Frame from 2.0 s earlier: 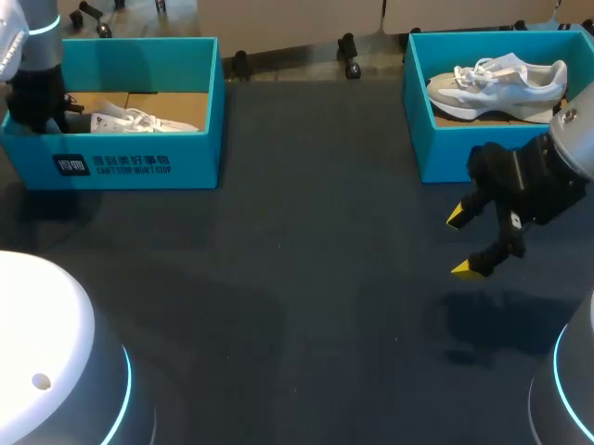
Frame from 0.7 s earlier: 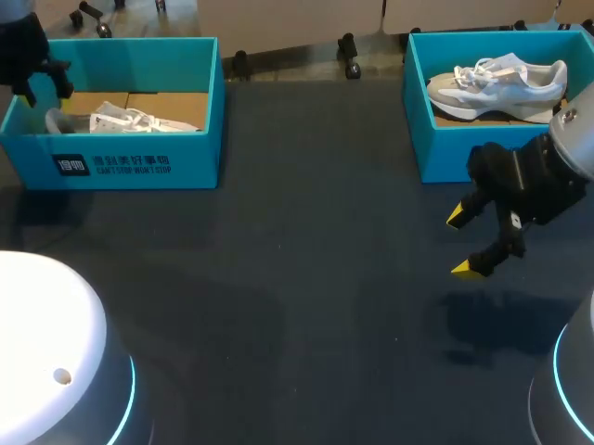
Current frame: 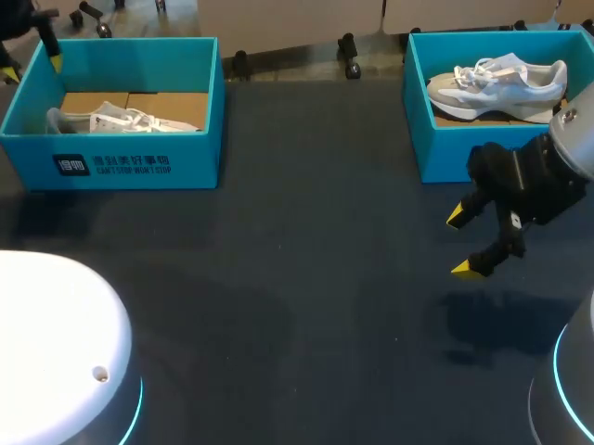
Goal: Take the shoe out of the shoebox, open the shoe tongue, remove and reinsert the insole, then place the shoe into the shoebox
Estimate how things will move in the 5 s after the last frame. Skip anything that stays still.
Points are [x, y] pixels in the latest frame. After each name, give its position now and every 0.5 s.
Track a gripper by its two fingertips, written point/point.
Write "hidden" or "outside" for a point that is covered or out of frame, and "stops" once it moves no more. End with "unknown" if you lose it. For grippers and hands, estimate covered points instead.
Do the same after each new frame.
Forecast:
robot's left gripper: [53, 70]/[20, 78] [60, 86]/[14, 101] [61, 113]/[7, 133] [65, 120]/[11, 140] stops
robot's right gripper: [458, 274]/[453, 229] [521, 257]/[516, 214] [586, 217]/[584, 177] outside [592, 150]/outside outside [592, 92]/outside outside [592, 65]/outside [579, 51]/outside [575, 49]/outside

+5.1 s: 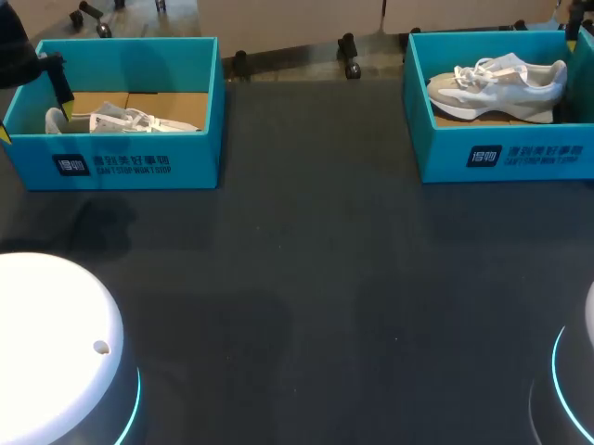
white and beige sneaker: [498, 90] [498, 90] [498, 90] [498, 90] [498, 90] [498, 90] [498, 90] [498, 85] [504, 71] [510, 52] [506, 41]
robot's right gripper: [575, 50]/outside [558, 48]/outside [555, 59]/[575, 62] [553, 74]/[572, 77] [551, 85]/[571, 88] [550, 92]/[570, 95] [548, 99]/[566, 101] [553, 99]/[561, 99] [567, 83]/[575, 83] [574, 58]/[583, 58] [582, 33]/[591, 32]

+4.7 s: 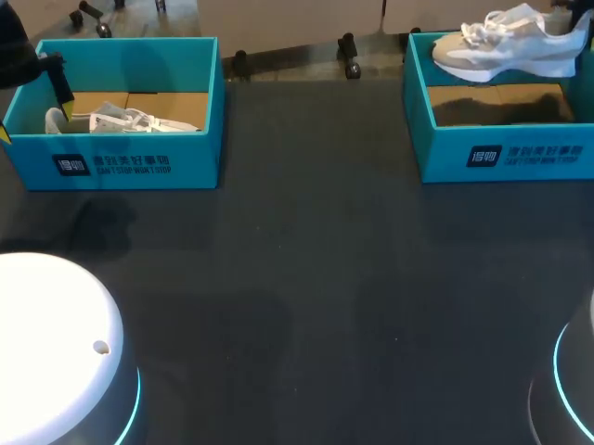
white and beige sneaker: [511, 44] [503, 38] [494, 32] [485, 26] [453, 49] [421, 72] [387, 103] [356, 152] [330, 200] [316, 228] [312, 238]
robot's right gripper: [580, 48]/[589, 47] [576, 27]/[585, 27] [575, 24]/[584, 23] [559, 24]/[569, 24] [540, 46]/[550, 46] [505, 73]/[515, 73] [475, 110]/[485, 109] [448, 159]/[459, 159] [422, 210]/[434, 211] [409, 245]/[420, 245] [406, 243]/[417, 243]

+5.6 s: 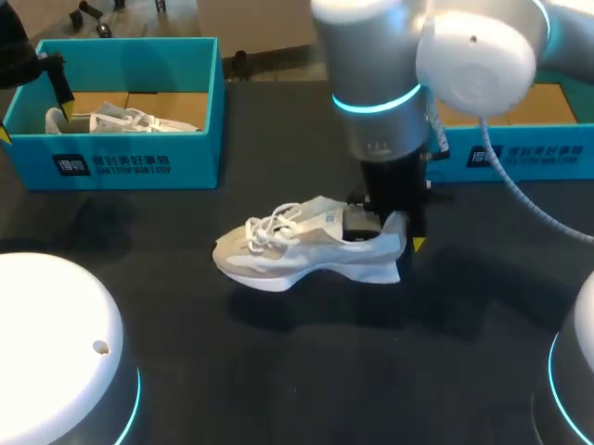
white and beige sneaker: [311, 246] [310, 258] [310, 271] stops
robot's right gripper: [403, 248]/[413, 248] [401, 260]/[411, 260] [397, 270]/[406, 270] [391, 274]/[400, 275] [389, 278]/[402, 279] [365, 273]/[413, 270] [361, 263]/[406, 244] [351, 254]/[381, 224] [366, 260]/[371, 221] [381, 264]/[364, 221] [392, 272]/[378, 228]

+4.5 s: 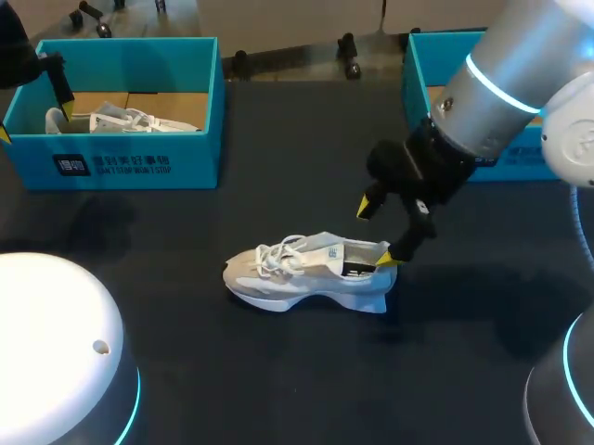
robot's right gripper: [381, 264]/[364, 221] [392, 272]/[378, 228] [427, 282]/[416, 238] [439, 285]/[436, 241] [445, 303]/[444, 258] [446, 306]/[447, 261] [447, 301]/[444, 255] [448, 298]/[444, 253] [447, 298]/[444, 253] [434, 292]/[437, 249] [412, 285]/[418, 243]

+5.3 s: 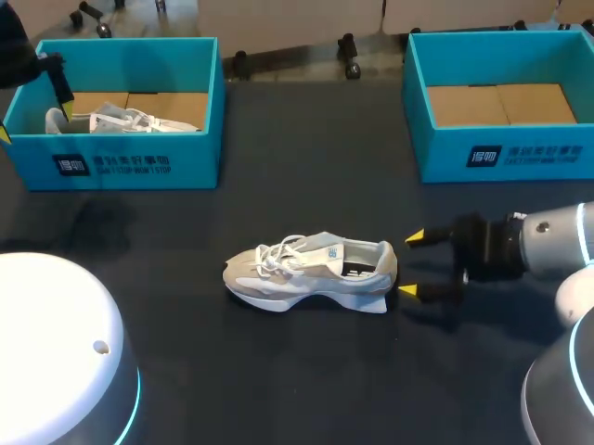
robot's right gripper: [402, 289]/[408, 247] [393, 295]/[401, 254] [380, 296]/[388, 255] [371, 298]/[379, 258] [376, 296]/[383, 255] [384, 289]/[384, 248] [379, 289]/[375, 249] [372, 292]/[369, 252] [371, 291]/[368, 256] [380, 289]/[380, 255] [383, 291]/[383, 257]

